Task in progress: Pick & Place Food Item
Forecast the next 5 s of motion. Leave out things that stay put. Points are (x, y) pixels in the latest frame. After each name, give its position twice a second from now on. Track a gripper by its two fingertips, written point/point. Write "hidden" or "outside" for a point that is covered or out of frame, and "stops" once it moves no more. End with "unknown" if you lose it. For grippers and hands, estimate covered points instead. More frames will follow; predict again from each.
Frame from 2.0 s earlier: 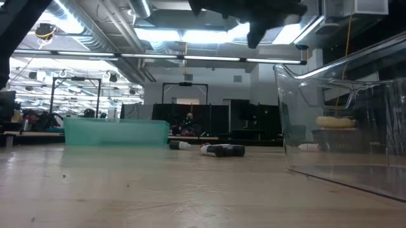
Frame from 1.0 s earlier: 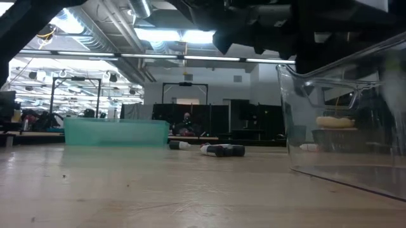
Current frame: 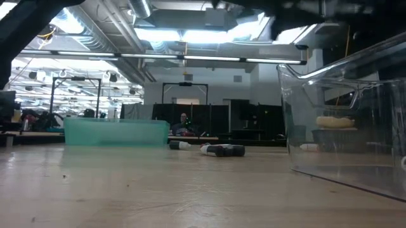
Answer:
green food coloring bottle: (180, 145) (180, 145) (180, 145) (180, 145) (179, 145) (177, 145) (223, 69) hidden (339, 27) hidden (341, 148)
robot's left gripper: (325, 19)/outside (248, 73)/(252, 67) (217, 103)/(219, 102) (192, 132)/(189, 133) (182, 148)/(176, 148) (183, 153)/(183, 153) (240, 86)/(240, 84) outside (329, 8)/(330, 2) (392, 44)/(397, 35) (386, 49)/outside
robot's right gripper: outside/(333, 13) (315, 67)/(313, 76) (310, 69)/(310, 76) (310, 69)/(310, 76) (310, 69)/(310, 77) (310, 70)/(310, 77) (309, 70)/(310, 77) (309, 70)/(310, 77) (310, 69)/(310, 77) (310, 70)/(309, 79) (309, 74)/(309, 84)

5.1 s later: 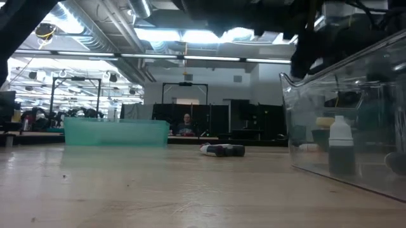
red food coloring bottle: (213, 148) (213, 148) (213, 148) (212, 148) (211, 148) (210, 148) (210, 148) (209, 148) (209, 148) (226, 126) (242, 104)
robot's left gripper: (391, 32)/outside (265, 86)/(264, 83) (212, 140)/(204, 140) (207, 152)/(201, 152) (200, 151)/(198, 152) (202, 151)/(197, 152) (203, 151)/(195, 151) (215, 135)/(214, 133) (214, 145)/(216, 143) (208, 160)/(210, 160) (270, 47)/(271, 46)
robot's right gripper: (309, 73)/(309, 83) (310, 43)/(308, 54) (309, 49)/(307, 59) (309, 50)/(307, 61) stops

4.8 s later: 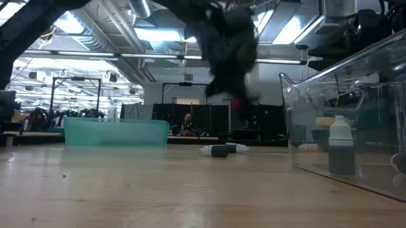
red food coloring bottle: (242, 104) hidden hidden hidden (357, 6) (371, 57) (385, 107) (400, 157) stops
robot's left gripper: (244, 107)/(245, 106) outside outside outside outside outside outside (201, 57)/(200, 46) (187, 106)/(184, 103) (210, 134)/(204, 134) (214, 153)/(207, 154)
robot's right gripper: (309, 54)/(307, 64) (309, 50)/(307, 62) (310, 50)/(307, 62) (311, 49)/(308, 62) (311, 52)/(308, 65) (316, 31)/(310, 45) outside/(325, 5) outside/(326, 4) (329, 3)/(321, 18) stops

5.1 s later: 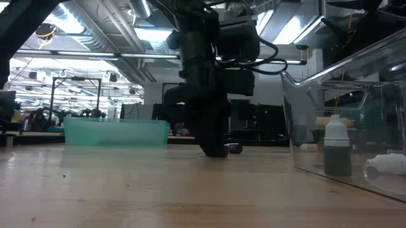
blue food coloring bottle: (214, 151) (214, 149) hidden hidden hidden (351, 9) (338, 59) (322, 121) (312, 159) stops
robot's left gripper: (217, 154)/(210, 155) (223, 154)/(224, 153) (284, 3)/outside outside outside outside (357, 44)/(360, 36) (355, 49)/(369, 17) (281, 82)/(288, 70) (230, 104)/(227, 101) (244, 101)/(244, 99)
robot's right gripper: (328, 3)/(321, 18) (328, 4)/(321, 18) (328, 2)/(321, 17) (328, 2)/(320, 17) (324, 9)/(317, 23) (323, 11)/(316, 25) (322, 13)/(316, 28) (322, 13)/(316, 27) (322, 11)/(316, 26) stops

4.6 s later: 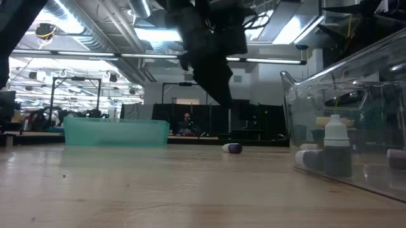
purple food coloring bottle: (232, 148) (232, 148) (232, 148) (232, 148) (232, 148) (230, 148) (268, 38) (305, 17) (343, 17) (381, 18) hidden
robot's left gripper: (228, 108)/(225, 106) (253, 94)/(255, 91) (288, 101)/(292, 97) (247, 136)/(244, 135) (239, 150)/(232, 149) (239, 153)/(239, 152) (292, 48)/(293, 44) outside outside outside outside
robot's right gripper: (323, 9)/(316, 24) (323, 9)/(316, 24) (323, 10)/(316, 24) (323, 8)/(316, 23) (323, 8)/(316, 23) (322, 11)/(315, 26) (324, 7)/(316, 22) (326, 3)/(318, 18) stops

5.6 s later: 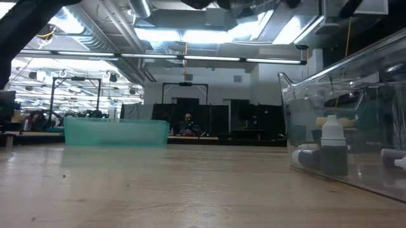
orange food coloring bottle: (311, 148) (311, 148) (311, 148) (311, 148) (311, 148) (311, 148) (311, 148) (311, 148) (311, 148) (296, 134) (258, 99)
robot's left gripper: outside outside outside (168, 25)/(169, 14) (165, 27)/(165, 15) (167, 25)/(167, 11) (167, 27)/(168, 13) (168, 27)/(170, 13) (168, 28)/(170, 14) (168, 29)/(169, 15) (169, 13)/outside
robot's right gripper: outside (268, 23)/(270, 28) (271, 44)/(274, 47) (284, 90)/(288, 92) (295, 111)/(297, 113) (303, 129)/(306, 129) (305, 146)/(307, 145) (303, 146)/(305, 145) (305, 154)/(308, 154) (304, 154)/(305, 154) (268, 128)/(270, 131)

